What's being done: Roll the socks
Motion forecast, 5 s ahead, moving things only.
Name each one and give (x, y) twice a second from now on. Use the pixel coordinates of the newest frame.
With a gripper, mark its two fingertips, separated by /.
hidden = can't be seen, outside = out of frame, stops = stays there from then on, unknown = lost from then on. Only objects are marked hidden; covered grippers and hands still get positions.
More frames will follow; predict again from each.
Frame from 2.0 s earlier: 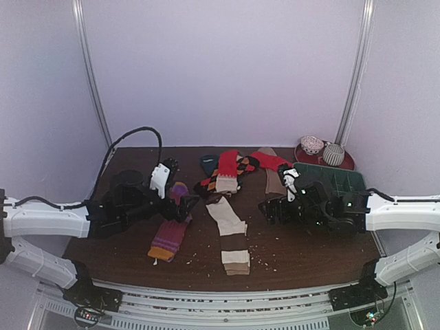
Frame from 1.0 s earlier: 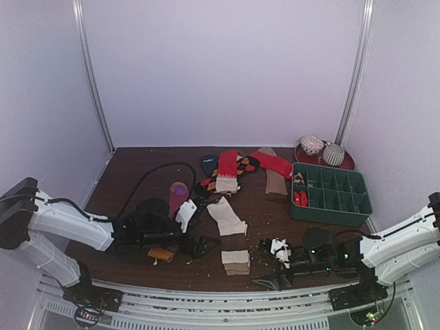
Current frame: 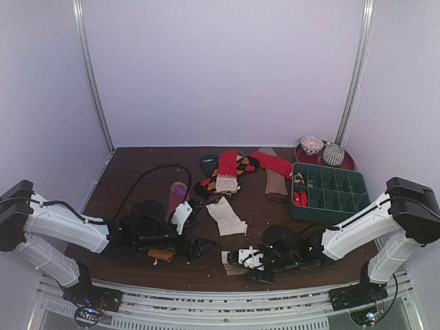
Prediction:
left gripper: (217, 243)/(190, 260) (211, 249)/(183, 264) (218, 260)/(200, 272) (224, 261)/(205, 272) (229, 261)/(209, 272) (233, 259)/(210, 271) (232, 253)/(208, 265) (220, 253)/(213, 258) stops
right gripper: (241, 275)/(260, 282) (238, 263)/(244, 267) (235, 252)/(239, 255) (235, 253)/(240, 256) (236, 254)/(240, 257) (236, 254)/(240, 257) (235, 252)/(240, 255) (232, 242)/(242, 246) (232, 262)/(250, 266) (230, 260)/(246, 268) (226, 261)/(241, 266)

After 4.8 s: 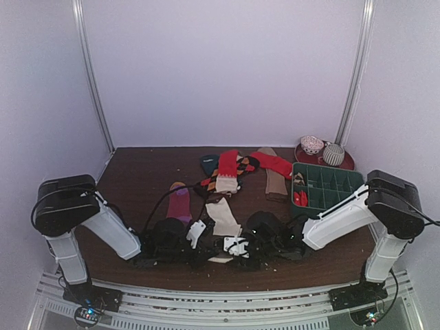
cream and brown striped sock pair: (223, 229) (223, 228) (224, 229) (225, 229) (227, 230) (231, 230) (231, 222) (230, 217) (230, 217) (230, 217) (225, 228)
left gripper: (219, 252)/(212, 256) (219, 252)/(210, 258) (219, 251)/(198, 263) (228, 258)/(205, 267) (226, 262)/(207, 271) (230, 256)/(221, 261) (229, 246)/(224, 250) (228, 241)/(223, 245) (227, 242)/(222, 245) (226, 242)/(222, 245) (214, 238)/(199, 245)
right gripper: (226, 263)/(243, 268) (225, 257)/(238, 262) (229, 256)/(233, 259) (230, 255)/(234, 259) (232, 256)/(236, 259) (235, 256)/(240, 259) (239, 257)/(254, 262) (240, 253)/(258, 261) (238, 249)/(252, 258) (235, 246)/(249, 256) (230, 254)/(239, 260)

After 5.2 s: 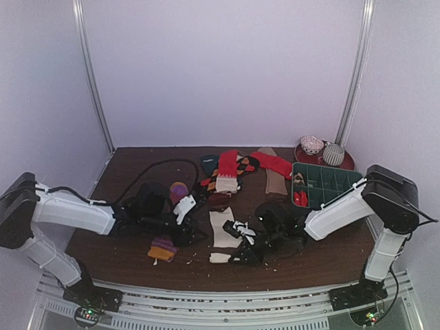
left gripper: (208, 236)/(187, 245) (219, 258)/(199, 267) (223, 261)/(202, 270) (223, 262)/(207, 270) (227, 259)/(216, 265) (232, 257)/(225, 261) (232, 257)/(225, 261) (231, 257)/(225, 261) (211, 258)/(193, 266) (213, 259)/(193, 270) (220, 261)/(201, 271)
right gripper: (228, 260)/(234, 263) (229, 258)/(234, 261) (230, 258)/(235, 261) (231, 257)/(237, 261) (236, 255)/(248, 261) (240, 253)/(258, 260) (240, 262)/(262, 268) (241, 258)/(257, 268) (231, 257)/(239, 262) stops

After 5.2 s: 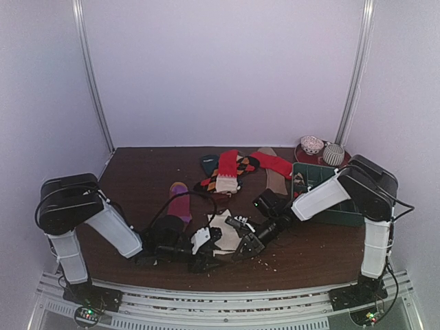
left gripper: (223, 262)/(205, 271) (226, 258)/(206, 269) (228, 256)/(221, 260) (228, 256)/(223, 259) (228, 256)/(223, 259) (228, 256)/(223, 260) (213, 255)/(199, 263) (205, 256)/(185, 267) (213, 259)/(192, 270) (216, 264)/(197, 273) (219, 261)/(206, 267)
right gripper: (232, 256)/(237, 260) (233, 256)/(238, 260) (243, 250)/(254, 257) (241, 258)/(259, 265) (238, 263)/(257, 271) (235, 260)/(253, 270) (227, 257)/(239, 265) (221, 256)/(228, 260) (222, 256)/(227, 259) (224, 257)/(229, 260) (226, 257)/(231, 260)

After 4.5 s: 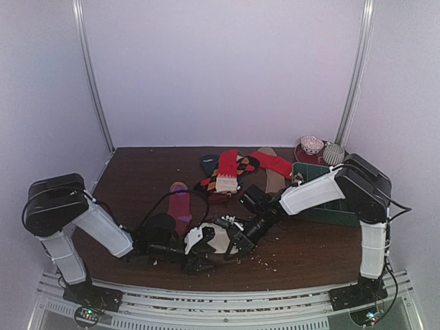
left gripper: (216, 264)/(197, 273) (219, 261)/(205, 268) (220, 259)/(213, 263) (220, 258)/(215, 262) (219, 258)/(214, 261) (210, 252)/(199, 258) (202, 252)/(181, 263) (206, 259)/(184, 270) (215, 263)/(195, 272) (219, 256)/(198, 266) (222, 255)/(215, 259)
right gripper: (224, 257)/(229, 260) (226, 257)/(230, 260) (228, 253)/(236, 257) (232, 255)/(249, 259) (230, 261)/(248, 266) (225, 260)/(238, 264) (223, 256)/(230, 259) (224, 254)/(229, 256) (224, 254)/(229, 256) (225, 254)/(230, 256) (228, 248)/(241, 252)

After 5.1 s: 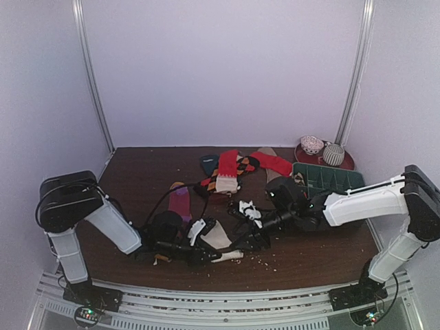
cream and brown striped sock pair: (217, 241) (216, 241) (215, 246) (215, 252) (213, 255) (213, 256) (210, 255) (210, 256) (213, 257) (215, 259) (218, 260)
left gripper: (222, 254)/(216, 259) (222, 254)/(216, 259) (212, 256)/(198, 264) (200, 258)/(178, 270) (208, 273)/(187, 284) (214, 268)/(184, 282) (214, 264)/(203, 270) (216, 263)/(209, 266) (213, 256)/(202, 262) (209, 249)/(194, 258) (207, 244)/(190, 255)
right gripper: (229, 247)/(244, 251) (233, 255)/(247, 261) (228, 260)/(241, 263) (221, 265)/(232, 264) (218, 267)/(229, 263) (218, 267)/(230, 264) (226, 258)/(238, 261) (221, 267)/(239, 268) stops

